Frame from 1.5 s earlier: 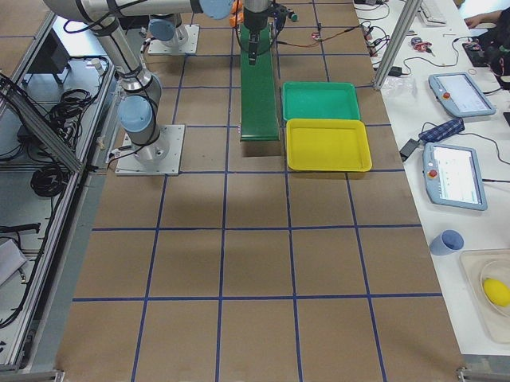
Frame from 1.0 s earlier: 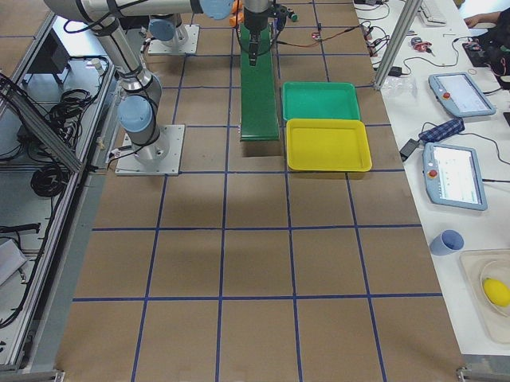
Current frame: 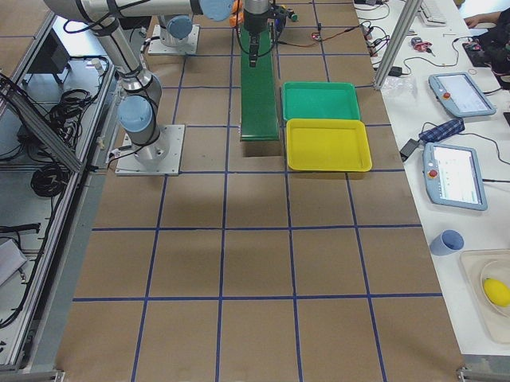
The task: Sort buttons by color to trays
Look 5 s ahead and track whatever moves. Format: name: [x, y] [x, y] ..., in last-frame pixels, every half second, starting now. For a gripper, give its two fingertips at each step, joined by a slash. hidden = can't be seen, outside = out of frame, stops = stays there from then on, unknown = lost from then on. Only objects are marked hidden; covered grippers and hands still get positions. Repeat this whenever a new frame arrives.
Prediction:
robot's left gripper: outside outside/[244, 5] [246, 10]/[236, 15] [242, 15]/[232, 19] [240, 18]/[231, 22] [241, 19]/[232, 23] [246, 8]/[238, 14] outside/[257, 5] [259, 17]/[260, 24] [255, 24]/[255, 31] [255, 18]/[255, 25]
robot's right gripper: [253, 50]/[252, 66] [254, 50]/[253, 66] [253, 51]/[252, 67] [253, 51]/[252, 67] [253, 51]/[252, 67] [254, 51]/[253, 67] [253, 52]/[252, 68] [250, 57]/[249, 73] [253, 58]/[252, 73] [260, 56]/[259, 72] [261, 59]/[261, 75]

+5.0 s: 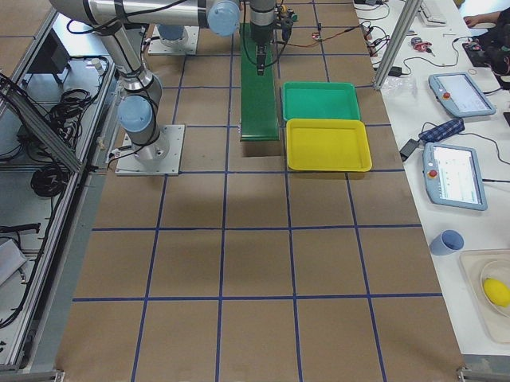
orange cylinder with white print: hidden hidden hidden [257, 40] [257, 43] [257, 46] [257, 48] [257, 51] [257, 54] [257, 57] [257, 59]
robot's left gripper: [255, 19]/[255, 26] [253, 4]/[254, 10] outside outside/[231, 1] [240, 1]/[231, 6] [240, 3]/[231, 9] [240, 4]/[231, 9] [240, 2]/[231, 7] [239, 3]/[231, 7] stops
robot's right gripper: [261, 58]/[261, 74] [262, 63]/[261, 79] [268, 66]/[268, 82] [268, 69]/[268, 85] [268, 70]/[267, 86] [267, 71]/[266, 86] [266, 70]/[265, 86] stops

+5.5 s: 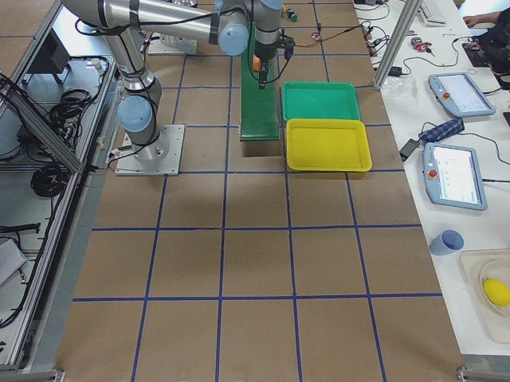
orange cylinder with white print: [257, 61] [258, 64] [258, 67] [258, 70] [258, 73] [258, 76] [258, 79] [259, 82] [259, 86] [259, 89] [260, 92]
plain orange cylinder: hidden hidden hidden hidden [255, 30] [255, 32] [255, 34] [255, 37] [255, 40] [255, 42] [255, 45]
robot's left gripper: outside/[240, 2] outside/[259, 5] [260, 15]/[264, 22] [256, 24]/[260, 30] [257, 23]/[261, 30] [267, 4]/[271, 10] outside/[283, 1] [290, 3]/[285, 8] [291, 9]/[283, 14] [291, 14]/[285, 18] [285, 11]/[283, 13]

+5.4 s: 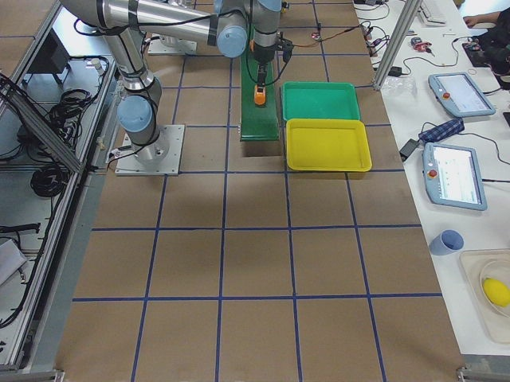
orange cylinder with white print: [260, 95] [260, 98] [260, 101] [260, 104] [261, 107] [261, 111] [261, 114] [261, 117] [261, 121] [261, 124] [261, 127]
plain orange cylinder: [255, 47] [255, 50] [255, 53] [255, 56] [255, 59] [255, 61] [255, 64] [256, 66] [256, 69] [256, 72] [257, 75]
robot's left gripper: [277, 5]/[277, 7] [261, 10]/[263, 12] [255, 23]/[256, 26] [254, 28]/[254, 31] [251, 31]/[251, 33] [254, 22]/[254, 29] [264, 2]/[267, 8] outside/[283, 0] outside/[285, 4] [276, 4]/[285, 9] [275, 10]/[283, 14]

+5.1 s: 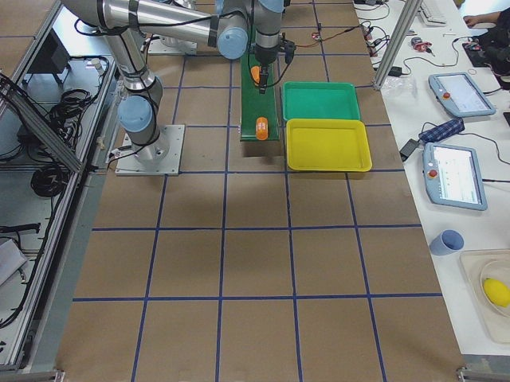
orange cylinder with white print: [261, 128] [254, 140] [247, 152] [242, 161] stops
plain orange cylinder: [257, 76] [257, 78] [257, 81] [258, 84] [258, 87] [258, 90] [258, 93] [258, 97] [259, 100] [259, 103] [259, 107]
green push button: [256, 49] [256, 51] [256, 53] [256, 55] [256, 58] [257, 61] [257, 63] [257, 66] [257, 69] [257, 72] [257, 75]
robot's left gripper: [275, 10]/[283, 14] [275, 8]/[279, 10] [264, 4]/[267, 8] [257, 11]/[257, 14] [255, 22]/[253, 26] [256, 26]/[254, 30] [260, 14]/[258, 22] outside/[270, 5] [278, 4]/[270, 9] [275, 13]/[267, 17] [277, 14]/[272, 16]
robot's right gripper: [264, 78]/[262, 93] [270, 71]/[268, 86] [273, 66]/[271, 81] [273, 67]/[271, 83] [272, 68]/[270, 84] [272, 69]/[270, 85] [271, 70]/[269, 85] [272, 73]/[270, 88] [268, 73]/[266, 89] [270, 67]/[266, 82] [266, 66]/[262, 79]

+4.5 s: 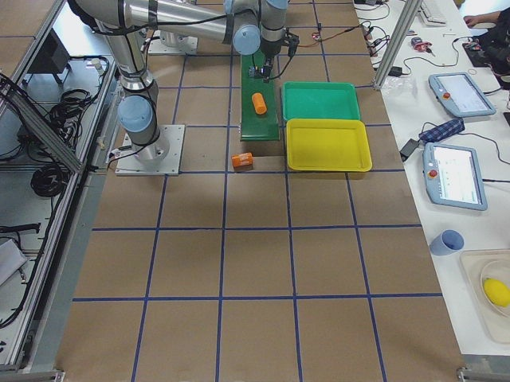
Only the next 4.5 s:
plain orange cylinder: [259, 103] [259, 107] [259, 111] [260, 114] [260, 118] [260, 121] [260, 124] [260, 128] [261, 132] [272, 163]
green push button: [257, 72] [257, 75] [257, 78] [257, 81] [258, 83] [263, 80] [284, 78] [296, 91] [308, 103] [308, 103]
robot's left gripper: [275, 13]/[267, 18] [277, 13]/[272, 16] [274, 12]/[270, 14] [268, 17]/[268, 20] [254, 29]/[257, 33] [251, 31]/[254, 36] [261, 15]/[265, 23] outside/[270, 7] outside/[269, 6] [266, 1]/[267, 10]
robot's right gripper: [269, 67]/[266, 82] [266, 66]/[261, 80] [262, 67]/[258, 80] [260, 72]/[256, 84] [256, 80]/[254, 87] [262, 79]/[260, 83] [285, 77]/[283, 82] [300, 93]/[299, 98] [308, 91]/[307, 103] [307, 86]/[305, 100]

